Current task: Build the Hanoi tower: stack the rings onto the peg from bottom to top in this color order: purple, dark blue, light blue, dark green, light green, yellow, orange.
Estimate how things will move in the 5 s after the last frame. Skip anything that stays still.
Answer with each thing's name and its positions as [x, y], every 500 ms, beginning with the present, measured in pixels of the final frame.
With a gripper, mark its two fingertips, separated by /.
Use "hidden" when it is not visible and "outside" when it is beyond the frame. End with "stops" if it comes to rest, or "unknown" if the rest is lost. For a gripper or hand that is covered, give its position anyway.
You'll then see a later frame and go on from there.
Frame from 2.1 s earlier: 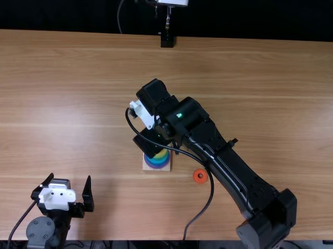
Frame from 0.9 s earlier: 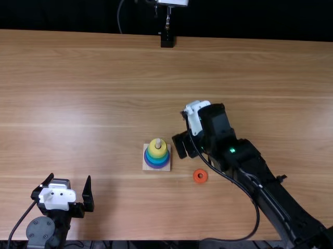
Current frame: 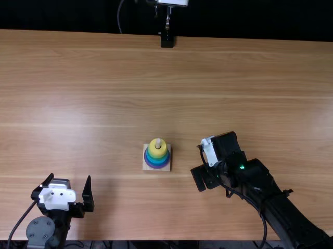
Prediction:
robot's right gripper: [193, 175]/[219, 162] [186, 180]/[211, 164] [188, 181]/[213, 165] [188, 181]/[213, 165] [194, 177]/[208, 168] [190, 163]/[202, 155] [191, 150]/[203, 142] [171, 145]/[184, 134] [158, 147]/[170, 135] [150, 144]/[162, 132] [148, 144]/[160, 132]

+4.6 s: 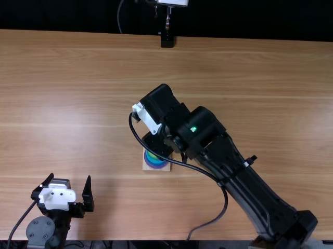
robot's right gripper: [149, 143]/[161, 131] [148, 144]/[160, 132] [148, 144]/[160, 132] [148, 145]/[159, 133] [147, 146]/[162, 131] [137, 136]/[159, 114] [175, 82]/[207, 68] [239, 107]/[278, 102] [248, 154]/[289, 149] [240, 167]/[278, 163] [239, 169]/[275, 166]

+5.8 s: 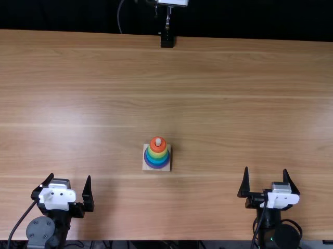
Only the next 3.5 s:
robot's right gripper: [247, 167]/[284, 168] [248, 167]/[284, 168] [245, 170]/[281, 171] [244, 175]/[279, 175] [244, 175]/[279, 175] [246, 174]/[282, 176] stops

